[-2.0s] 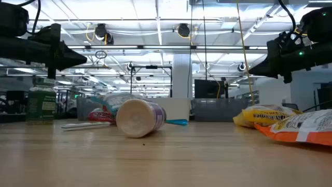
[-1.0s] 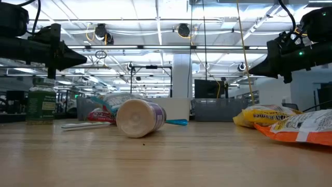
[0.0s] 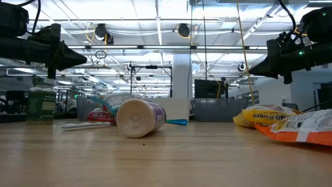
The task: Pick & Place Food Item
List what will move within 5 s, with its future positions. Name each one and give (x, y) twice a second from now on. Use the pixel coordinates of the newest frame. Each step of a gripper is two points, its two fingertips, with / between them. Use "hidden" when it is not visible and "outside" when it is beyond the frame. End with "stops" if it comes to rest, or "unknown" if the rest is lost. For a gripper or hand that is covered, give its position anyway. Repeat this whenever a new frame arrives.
robot's left gripper: (88, 61)/(88, 59) (88, 61)/(88, 59) (88, 60)/(89, 58) (85, 34)/(84, 31) (67, 1)/outside (69, 0)/outside (69, 8)/outside (82, 4)/outside (106, 11)/outside (88, 52)/(92, 40) (39, 72)/(45, 65)
robot's right gripper: (249, 72)/(249, 72) (245, 40)/(245, 40) (222, 10)/(222, 11) outside (180, 4)/(180, 5) (180, 3)/(180, 3) (180, 3)/(180, 3) outside/(182, 0) outside/(182, 8) outside/(178, 17) (177, 8)/(178, 25)

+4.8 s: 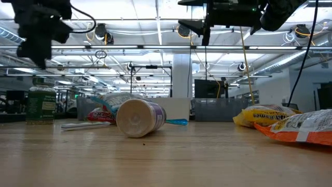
robot's left gripper: (44, 70)/(49, 60) (43, 71)/(49, 64) (3, 58)/(7, 45) outside outside outside outside outside outside outside outside
robot's right gripper: (178, 4)/(178, 21) (176, 15)/(177, 31) (175, 16)/(177, 31) (175, 20)/(177, 35) (174, 23)/(176, 38) stops

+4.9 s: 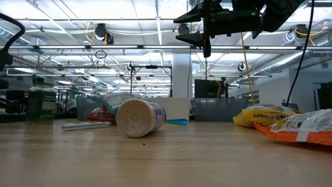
grey-teal plastic spoon: hidden hidden hidden hidden hidden hidden (85, 60) (121, 51) (148, 46) stops
robot's left gripper: outside outside outside outside outside outside (96, 58)/(96, 57) (126, 54)/(126, 54) (148, 48)/(148, 48) stops
robot's right gripper: (173, 22)/(175, 37) (173, 24)/(176, 39) (173, 25)/(176, 39) (173, 25)/(176, 39) (174, 26)/(176, 40) (174, 17)/(176, 31) (174, 24)/(176, 38) (174, 33)/(176, 48) (174, 36)/(177, 50) (174, 37)/(177, 48) (175, 41)/(176, 44)

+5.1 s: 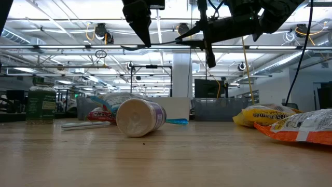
grey-teal plastic spoon: (150, 45) (151, 49) (155, 52) (171, 40) (194, 15) (188, 3) (171, 2) (166, 3) (166, 2) (166, 3) (166, 9)
robot's left gripper: (149, 47)/(149, 47) (151, 46)/(151, 46) (151, 33)/(152, 31) (139, 13)/(143, 6) (150, 21)/(152, 10) (158, 20)/(159, 8) (158, 10)/outside (156, 5)/outside (154, 9)/outside (154, 5)/(154, 0) (155, 4)/(155, 3)
robot's right gripper: (175, 42)/(176, 43) (176, 45)/(176, 45) (178, 50)/(178, 51) (189, 33)/(189, 34) (217, 8)/(217, 9) (204, 0)/(204, 1) (189, 1)/(189, 1) (186, 4)/(186, 4) stops

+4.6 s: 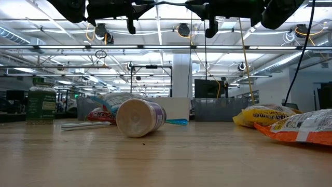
grey-teal plastic spoon: (166, 3) (166, 10) (165, 17) (159, 18) (157, 13) (163, 18) (165, 15) (167, 13) (170, 12) (173, 11) (169, 10)
robot's left gripper: (154, 4)/(154, 1) (155, 4)/(155, 3) (156, 7)/(156, 6) (154, 13)/(154, 12) (153, 9)/(154, 8) (161, 14)/(161, 13) (162, 12)/(162, 11) (162, 13)/(162, 10) (162, 14)/(163, 5) (159, 18)/(160, 6) (163, 15)/(166, 6)
robot's right gripper: (186, 4)/(186, 4) (185, 3)/(185, 5) (185, 3)/(186, 13) (183, 6)/(183, 18) outside/(164, 10) outside/(159, 10) (159, 1)/(159, 9) (159, 6)/(159, 7) (160, 9)/(160, 9) (173, 8)/(173, 8) (176, 5)/(176, 5)

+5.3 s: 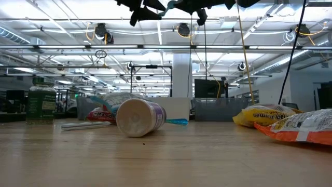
grey-teal plastic spoon: (167, 9) (166, 10) (165, 10) (165, 10) (165, 10) (165, 12) (163, 11) (161, 10) (159, 9) (157, 8) (156, 8)
robot's left gripper: (162, 18)/(165, 10) (158, 14)/(163, 12) (161, 10)/(167, 10) (161, 9)/(167, 11) (164, 11)/(167, 12) (163, 14)/(167, 14) (161, 16)/(164, 16) (159, 17)/(163, 17) (159, 17)/(160, 17) (159, 17)/(160, 17) (157, 14)/(158, 14)
robot's right gripper: (174, 4)/(174, 4) (173, 7)/(173, 7) (175, 6)/(175, 6) (175, 5)/(175, 5) (175, 6)/(175, 6) (174, 5)/(174, 5) (173, 0)/(173, 0) (173, 1)/(173, 1) (173, 1)/(173, 1) (173, 2)/(173, 2) outside/(173, 2)

